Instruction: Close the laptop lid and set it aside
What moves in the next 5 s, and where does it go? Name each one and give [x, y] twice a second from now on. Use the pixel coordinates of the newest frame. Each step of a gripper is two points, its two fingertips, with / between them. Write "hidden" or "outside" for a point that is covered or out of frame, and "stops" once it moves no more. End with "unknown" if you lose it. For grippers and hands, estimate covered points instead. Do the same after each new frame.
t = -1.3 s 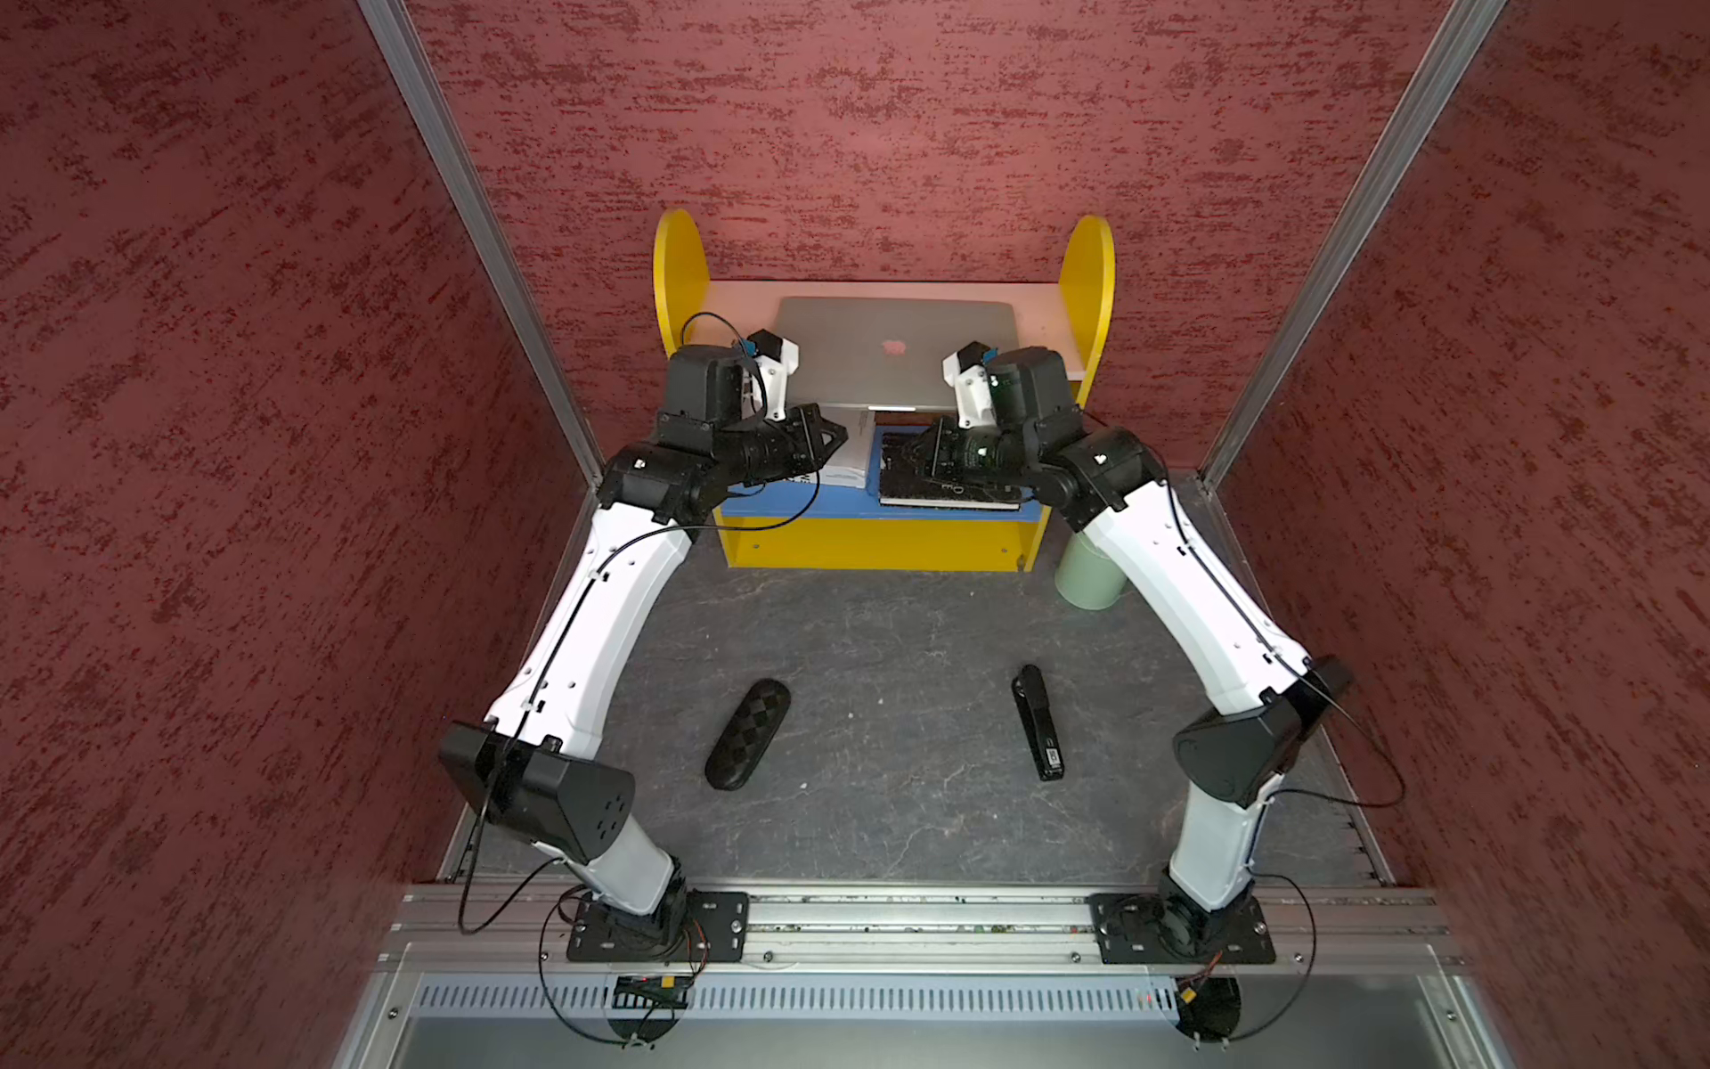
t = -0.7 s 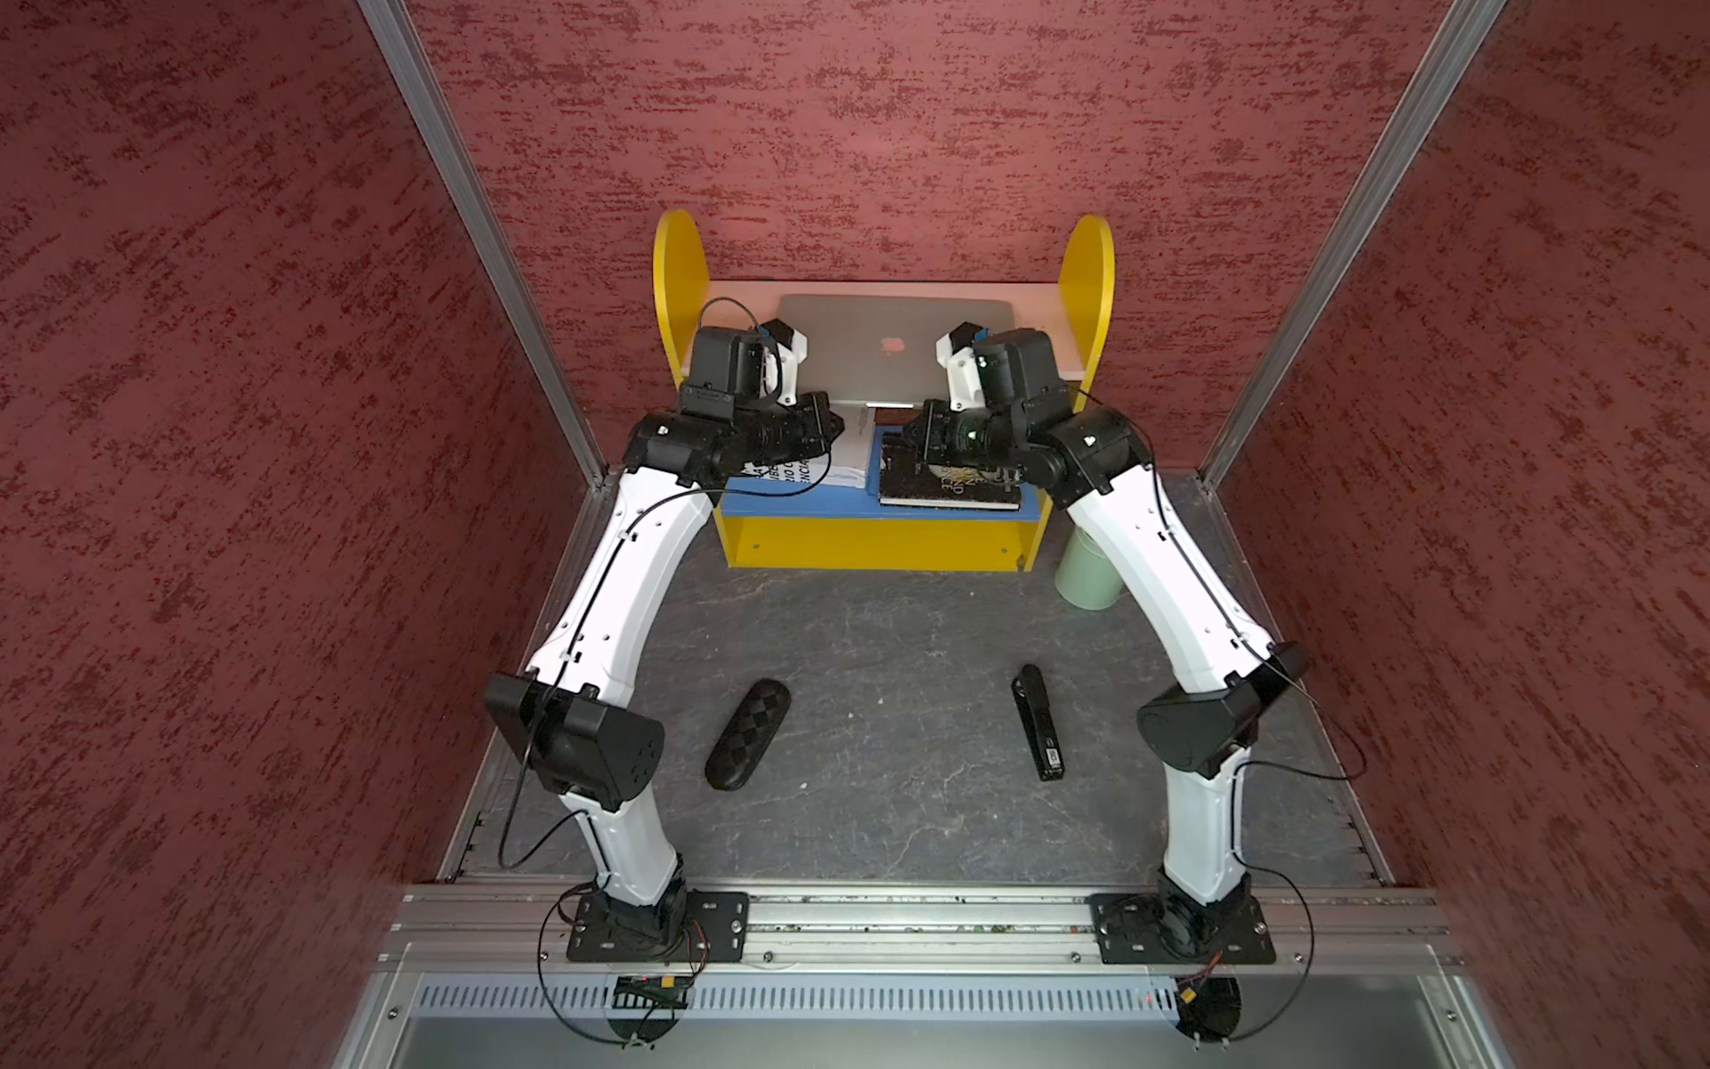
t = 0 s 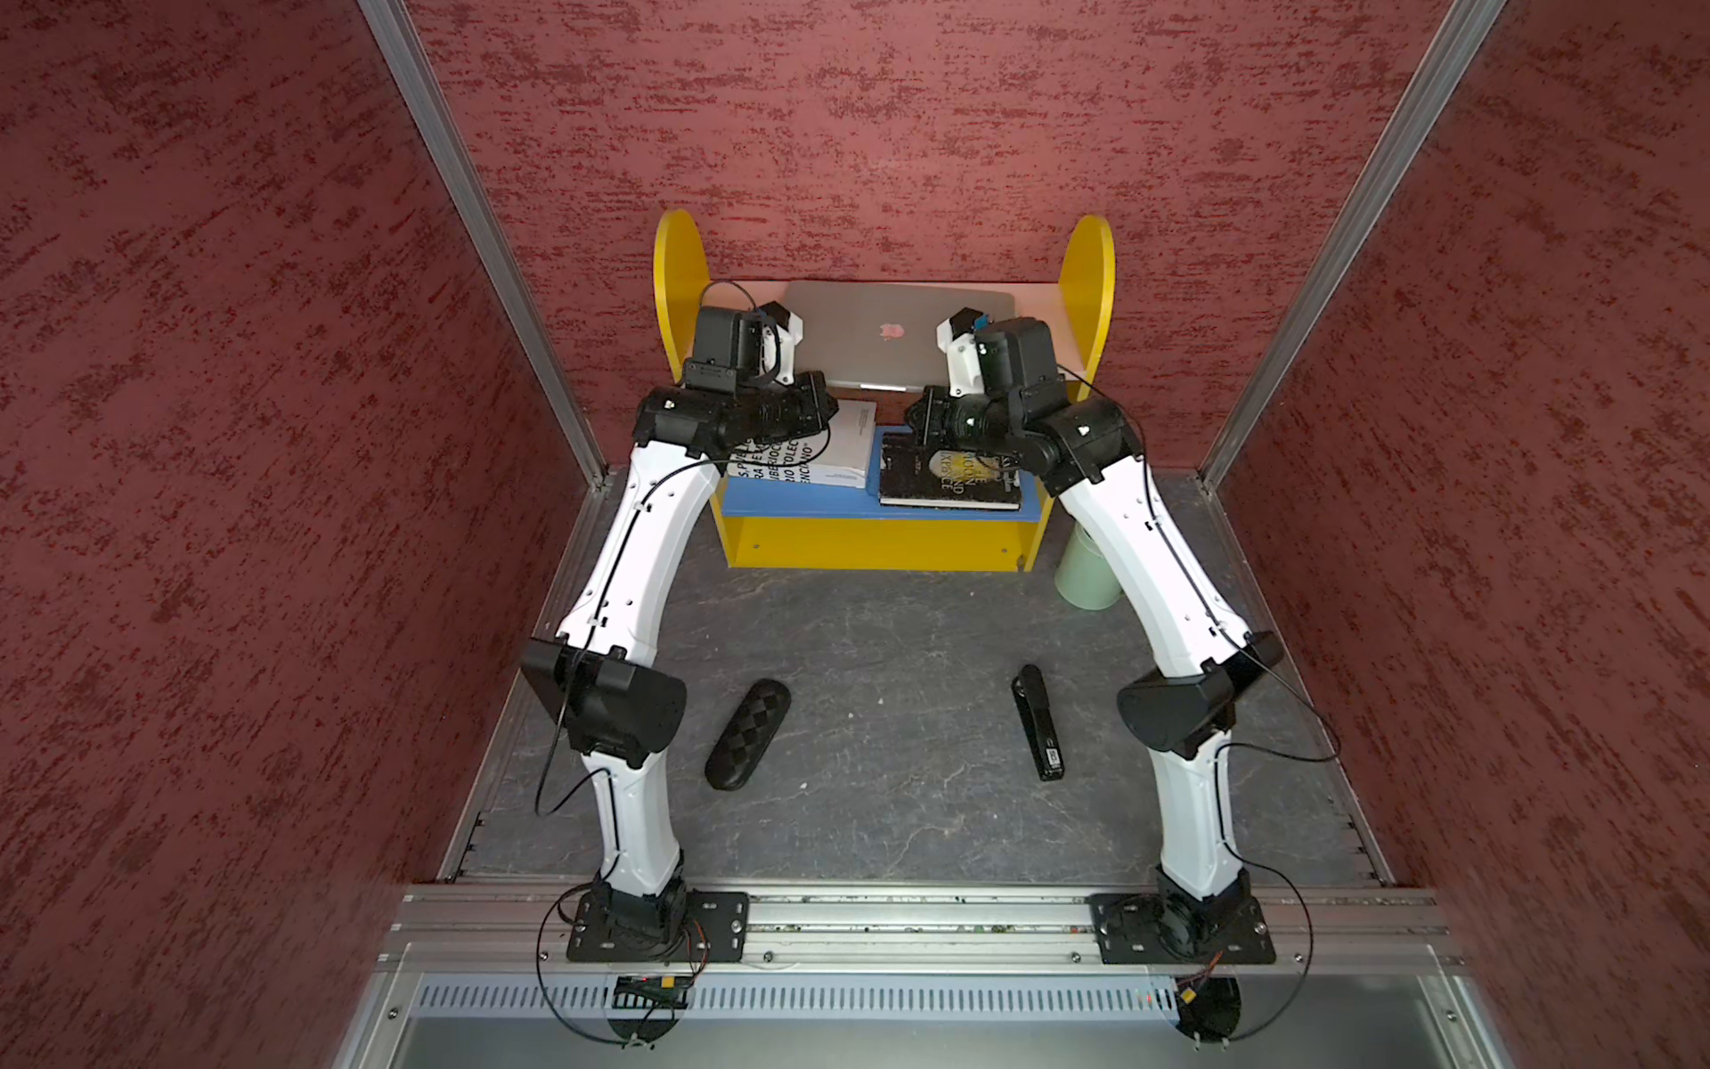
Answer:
robot's left gripper: [832, 404]/[834, 404] [831, 394]/[833, 394] [826, 387]/[828, 386] [828, 386]/[829, 385] [827, 385]/[828, 385] [821, 405]/[826, 404] [795, 414]/[815, 409] [716, 466]/[770, 449] [639, 549]/[702, 525] [594, 625]/[657, 587] [604, 640]/[672, 610]
robot's right gripper: [915, 411]/[917, 411] [933, 397]/[935, 398] [938, 386]/[939, 387] [943, 384]/[944, 384] [943, 385]/[945, 385] [956, 395]/[964, 398] [971, 417]/[1011, 425] [1019, 470]/[1079, 470] [1080, 548]/[1152, 545] [1119, 588]/[1192, 606] [1145, 616]/[1213, 643]

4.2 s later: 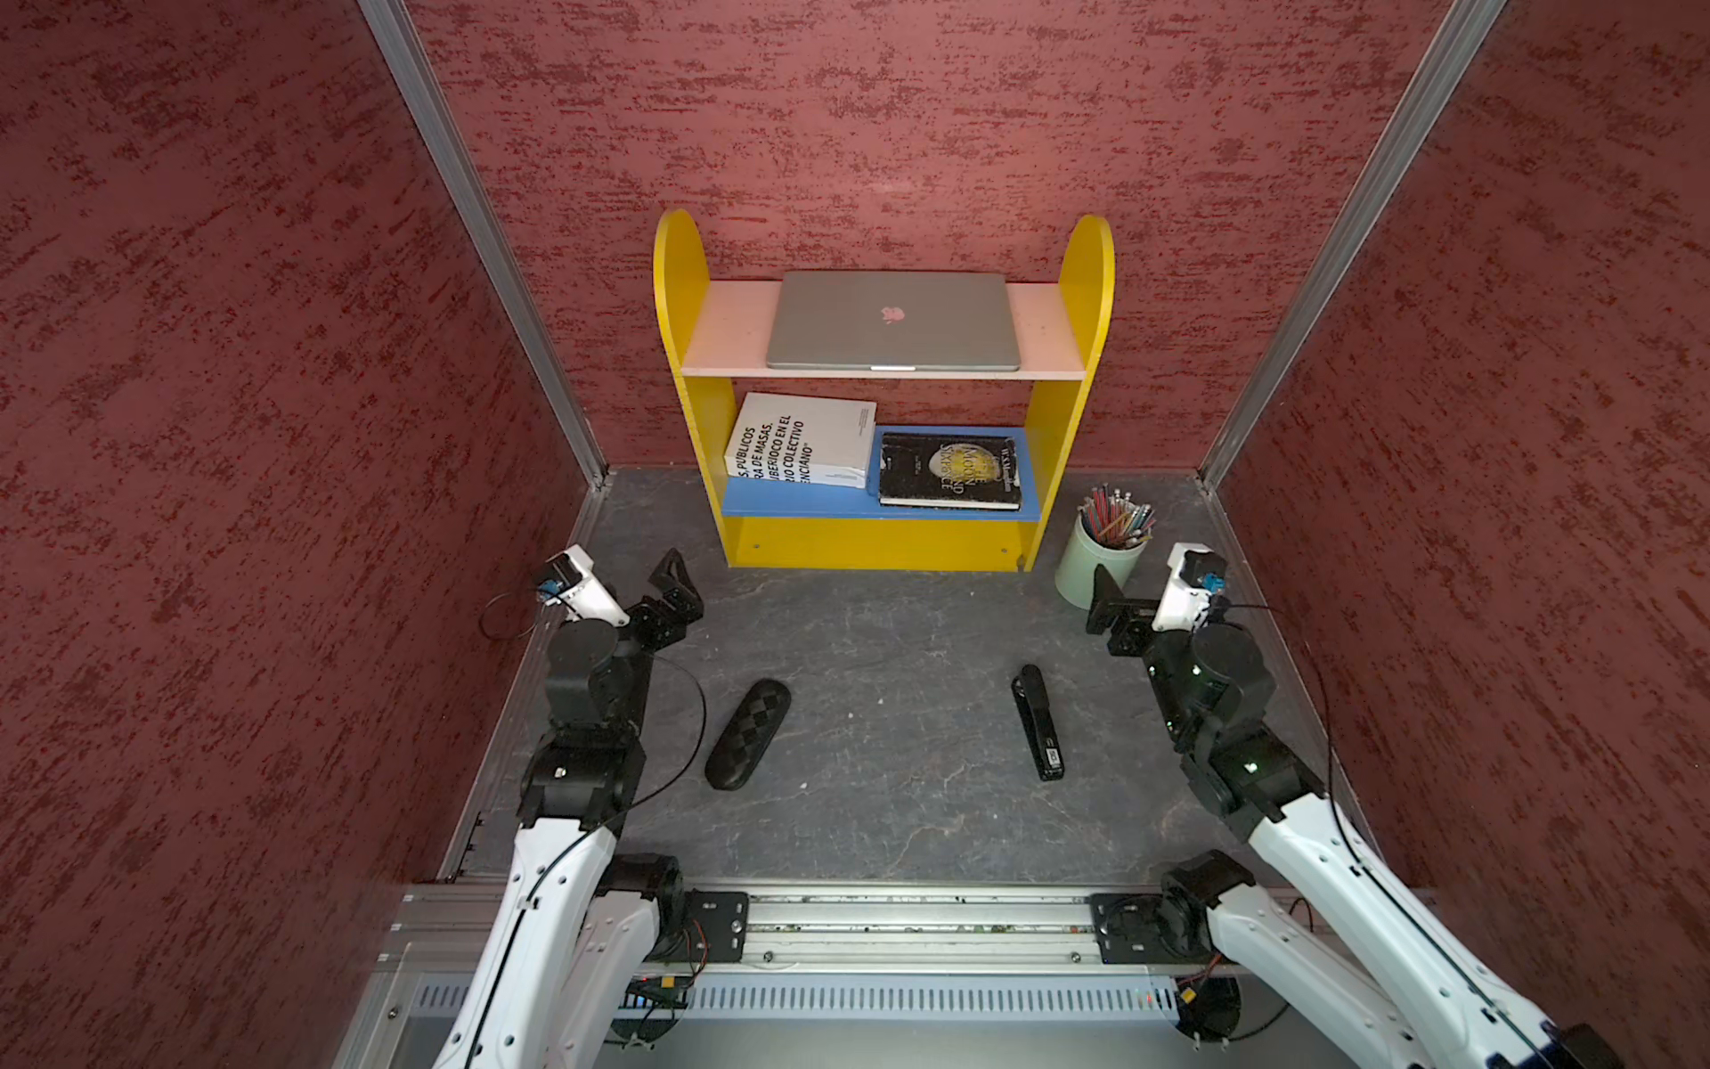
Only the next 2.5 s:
robot's left gripper: [610, 585]/[674, 553] [600, 642]/[665, 607] [612, 645]/[679, 619] [621, 625]/[685, 605] [657, 602]/[720, 593] unknown
robot's right gripper: [1101, 568]/[1175, 573] [1135, 602]/[1206, 626] [1136, 615]/[1204, 640] [1105, 598]/[1171, 609] [1099, 597]/[1162, 604] unknown

